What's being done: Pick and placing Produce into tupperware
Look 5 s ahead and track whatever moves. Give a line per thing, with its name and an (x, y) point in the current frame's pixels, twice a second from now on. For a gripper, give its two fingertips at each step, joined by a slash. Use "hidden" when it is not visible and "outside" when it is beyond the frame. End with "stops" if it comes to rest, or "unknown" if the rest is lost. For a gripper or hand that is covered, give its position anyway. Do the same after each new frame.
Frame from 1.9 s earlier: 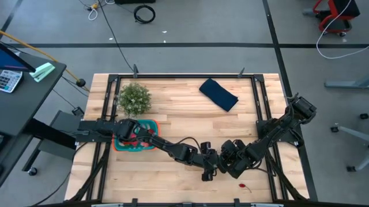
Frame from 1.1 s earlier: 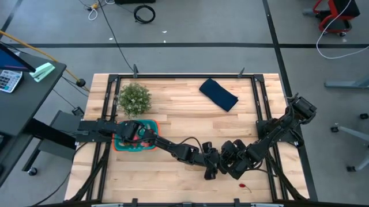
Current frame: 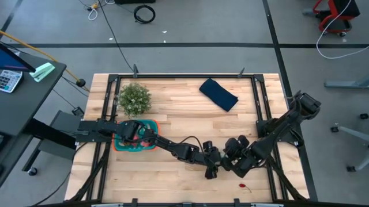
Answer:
green toy vegetable: hidden (225, 162) (224, 163) (223, 162) (222, 161) (222, 160) (220, 157) (217, 154) hidden hidden hidden
robot's left gripper: (220, 158)/(221, 166) (219, 160)/(221, 168) (220, 160)/(221, 168) (219, 159)/(221, 167) (219, 157)/(221, 166) (219, 157)/(221, 165) (218, 152)/(220, 160) (207, 146)/(208, 154) (174, 134)/(175, 142) (159, 134)/(161, 142) (158, 130)/(160, 139)
robot's right gripper: (223, 150)/(223, 150) (234, 159)/(234, 159) (227, 159)/(227, 159) (223, 163)/(223, 163) (221, 162)/(221, 162) (220, 162)/(220, 162) (223, 166)/(223, 166) (223, 166)/(223, 166) (223, 166)/(223, 166) (224, 166)/(224, 166) (227, 170)/(227, 170)

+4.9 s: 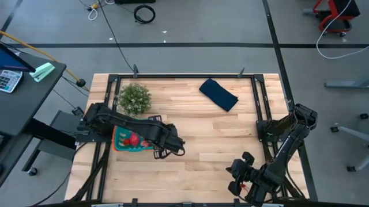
robot's left gripper: (159, 132)/(160, 141) (133, 123)/(137, 130) (135, 128)/(139, 135) (138, 133)/(143, 139) (140, 133)/(144, 140) (160, 125)/(162, 133) (159, 124)/(160, 132) (158, 125)/(160, 132) (162, 128)/(163, 135) stops
robot's right gripper: (226, 169)/(226, 169) (227, 170)/(227, 170) (224, 166)/(224, 166) (224, 166)/(224, 166) (224, 166)/(224, 166) (224, 166)/(224, 165) (238, 186)/(240, 180) (239, 188)/(242, 181) (244, 189)/(246, 182) (244, 186)/(246, 181) (242, 180)/(242, 180)

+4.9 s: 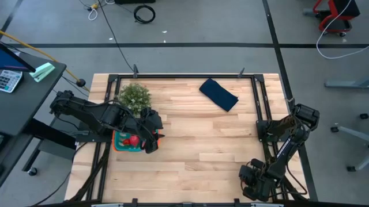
small red radish: hidden hidden (184, 143) (159, 142) (145, 135) (147, 136) stops
robot's left gripper: (163, 129)/(165, 136) (164, 126)/(166, 133) (167, 118)/(169, 123) (164, 105)/(165, 109) (149, 90)/(151, 93) (148, 91)/(149, 94) (145, 92)/(146, 94) (121, 92)/(122, 93) (112, 98)/(113, 99) (142, 119)/(142, 120) (144, 123)/(144, 124)
robot's right gripper: (244, 182)/(244, 180) (221, 161)/(221, 161) (184, 144)/(184, 144) (158, 143)/(158, 143) (144, 135)/(144, 135) (147, 138)/(148, 134) (158, 132)/(159, 127) (203, 126)/(204, 120) (222, 130)/(223, 125) (230, 121)/(231, 116) (225, 125)/(225, 120)

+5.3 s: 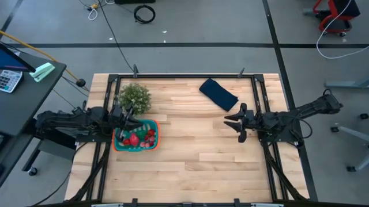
robot's right gripper: (224, 122)/(224, 118) (227, 119)/(227, 114) (234, 115)/(234, 111) (233, 117)/(233, 113) (231, 120)/(231, 116) stops

